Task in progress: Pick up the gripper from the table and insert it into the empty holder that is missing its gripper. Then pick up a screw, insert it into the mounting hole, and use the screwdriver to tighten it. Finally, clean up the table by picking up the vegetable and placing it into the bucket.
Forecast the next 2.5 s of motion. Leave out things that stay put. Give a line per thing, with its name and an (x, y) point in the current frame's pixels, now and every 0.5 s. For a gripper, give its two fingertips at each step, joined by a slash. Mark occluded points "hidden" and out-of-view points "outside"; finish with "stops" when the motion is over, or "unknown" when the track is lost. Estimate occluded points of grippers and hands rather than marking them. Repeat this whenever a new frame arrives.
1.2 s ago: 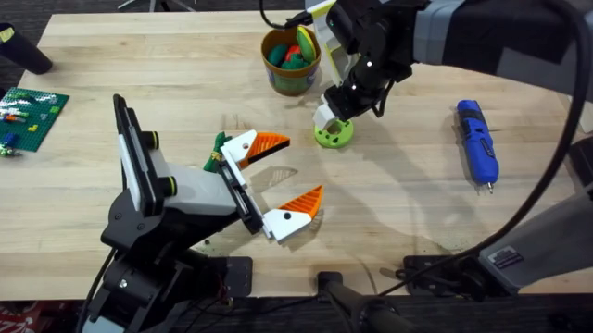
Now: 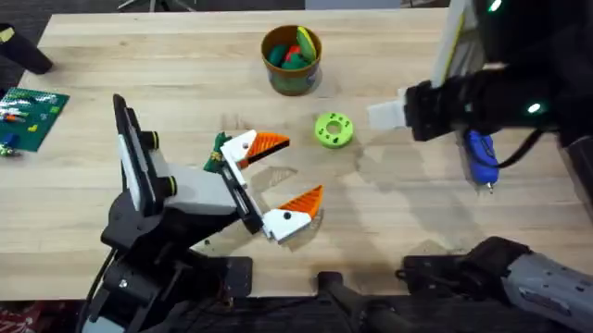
right gripper: (372, 128)/(368, 109) (335, 140)/(332, 126) (322, 151)/(317, 138) (323, 152)/(317, 140) (325, 150)/(319, 138) (327, 149)/(322, 137)

